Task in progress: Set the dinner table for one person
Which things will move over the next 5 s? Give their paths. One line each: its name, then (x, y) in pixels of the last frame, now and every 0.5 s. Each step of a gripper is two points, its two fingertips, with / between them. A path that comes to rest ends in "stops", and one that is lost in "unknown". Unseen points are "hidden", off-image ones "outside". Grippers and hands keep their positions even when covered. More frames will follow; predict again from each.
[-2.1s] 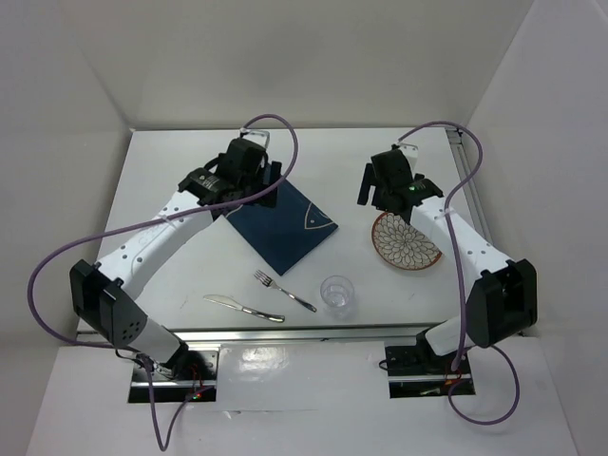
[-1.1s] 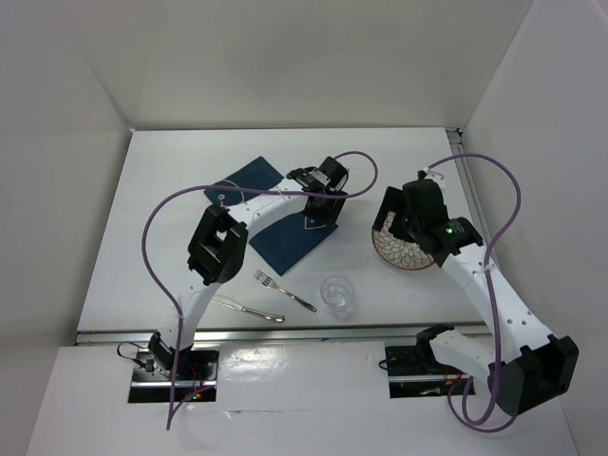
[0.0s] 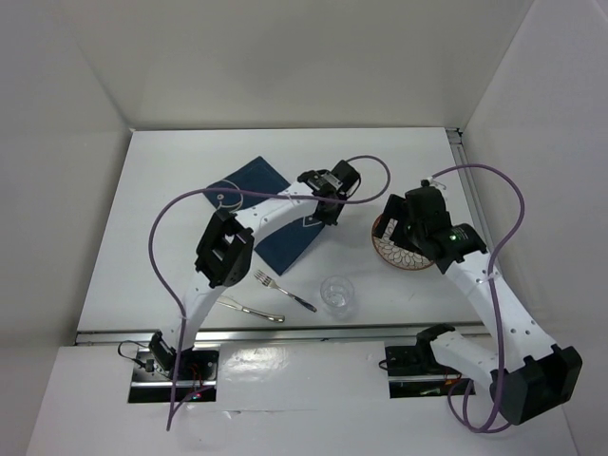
navy fish placemat: (270, 213) (276, 216) (280, 219) (280, 220) (280, 218) (277, 217) (273, 167) (273, 166) (273, 214) (275, 222) (281, 218)
robot's left gripper: (325, 221)/(326, 222) (328, 216)/(330, 217) (330, 229)/(330, 229) (290, 204)/(290, 204) (252, 204)/(252, 204) (249, 204)/(249, 204) (223, 158)/(223, 158) (192, 146)/(192, 146) (193, 246)/(215, 228) (205, 213)/(205, 213) (221, 236)/(221, 236)
robot's right gripper: (378, 230)/(408, 243) (372, 231)/(403, 243) (374, 230)/(405, 242) (352, 233)/(380, 241) (329, 236)/(351, 244) (326, 234)/(338, 240) (320, 158)/(320, 158) (354, 141)/(354, 141) (335, 234)/(358, 245) (325, 194)/(326, 194) (327, 222)/(327, 222)

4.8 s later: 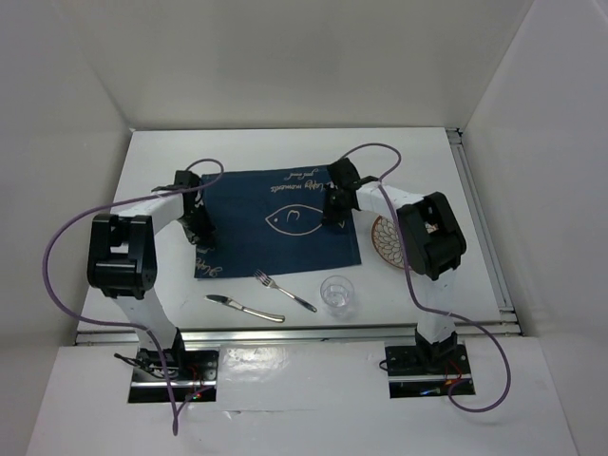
navy fish placemat: (275, 222) (288, 213) stops
clear drinking glass: (337, 294) (337, 294) (337, 294) (337, 294) (337, 294) (338, 293) (338, 267) (328, 169) (344, 164) stops
robot's left gripper: (214, 245)/(214, 245) (228, 229)/(228, 229) (227, 229)/(227, 229) (214, 193)/(222, 189) (206, 193)/(224, 189) (210, 198)/(227, 195) (213, 198)/(229, 196) (213, 198)/(232, 195) (210, 206)/(228, 204) stops
robot's right gripper: (324, 222)/(324, 222) (335, 218)/(335, 219) (338, 216)/(338, 216) (329, 180)/(348, 185) (349, 256)/(375, 266) (350, 287)/(367, 293) (357, 277)/(357, 277) (342, 162)/(342, 162) (360, 164)/(360, 164) (348, 162)/(369, 170) (375, 163)/(401, 176)

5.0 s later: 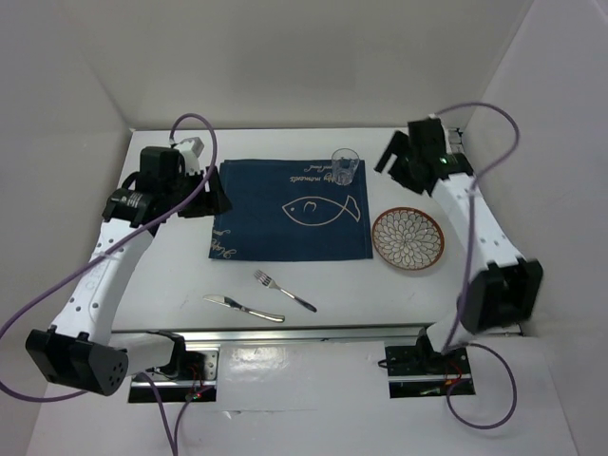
patterned plate with brown rim: (408, 238) (408, 238) (407, 238) (400, 226) (406, 203) (339, 213) (297, 208) (287, 201) stops
robot's left gripper: (208, 207)/(231, 205) (212, 208)/(236, 207) (213, 211)/(236, 209) (215, 214)/(237, 212) (219, 212)/(241, 211) (209, 214)/(232, 209) (194, 215)/(217, 208) (195, 220)/(217, 213) (192, 222)/(218, 215) (189, 226)/(221, 218) (187, 250)/(215, 239)
robot's right gripper: (379, 170)/(405, 184) (396, 246)/(411, 270) (400, 249)/(409, 275) (399, 256)/(402, 265) (420, 241)/(421, 243) (373, 222)/(375, 224) (317, 224)/(319, 225) (307, 215)/(309, 216) (305, 216)/(308, 219) (297, 205)/(318, 219) (283, 244)/(303, 240)

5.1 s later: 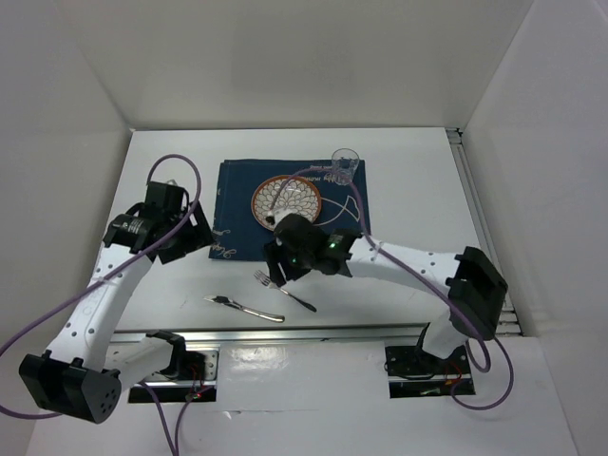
silver fork: (284, 291) (284, 291) (273, 276) (239, 225) (236, 213) (236, 206) stops
robot's left gripper: (184, 253)/(212, 241) (176, 249)/(204, 235) (170, 226)/(199, 211) (161, 218)/(190, 201) (167, 234)/(195, 217) (167, 236)/(196, 219) (165, 236)/(194, 219) (169, 258)/(199, 240) (202, 308)/(221, 288) (236, 293)/(255, 275) (253, 312)/(270, 293)
robot's right gripper: (273, 277)/(291, 267) (280, 299)/(294, 285) (284, 288)/(284, 288) (234, 200)/(234, 200) (235, 214)/(235, 214) (231, 204)/(239, 205) (228, 203)/(238, 204) (268, 198)/(282, 200) (337, 237)/(351, 240) (342, 246)/(356, 248) (344, 250)/(359, 252)

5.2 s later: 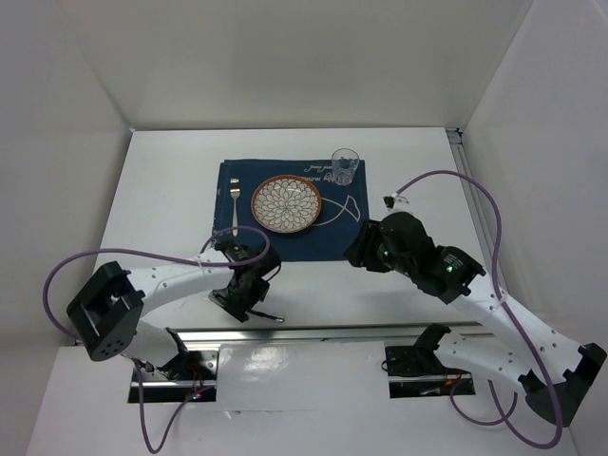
silver table knife: (244, 309) (244, 309) (245, 308) (247, 303) (260, 274) (318, 242) (336, 218) (339, 214) stops
robot's left gripper: (246, 318)/(260, 299) (245, 315)/(257, 296) (254, 315)/(259, 307) (254, 309)/(256, 305) (261, 279)/(264, 276) (316, 245)/(321, 245) (334, 228)/(338, 228) (336, 221)/(340, 221) (335, 219)/(340, 219) (334, 221)/(338, 221) (329, 220)/(346, 219)
robot's right gripper: (345, 253)/(360, 255) (347, 256)/(362, 258) (350, 260)/(365, 262) (355, 260)/(370, 263) (362, 255)/(377, 258) (400, 243)/(415, 249) (401, 246)/(416, 253) (394, 244)/(410, 251) (392, 245)/(408, 252) (389, 246)/(406, 253) (382, 246)/(406, 255)

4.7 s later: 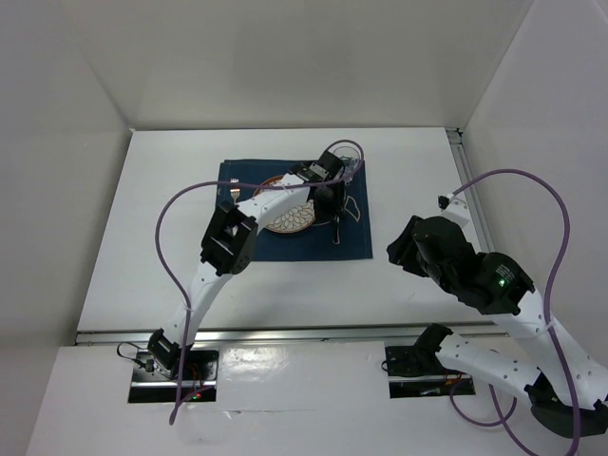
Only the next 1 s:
robot's left gripper: (331, 220)/(344, 219) (326, 212)/(344, 212) (184, 186)/(213, 177)
robot's right gripper: (389, 247)/(405, 253) (375, 244)/(407, 256) (359, 235)/(394, 244)

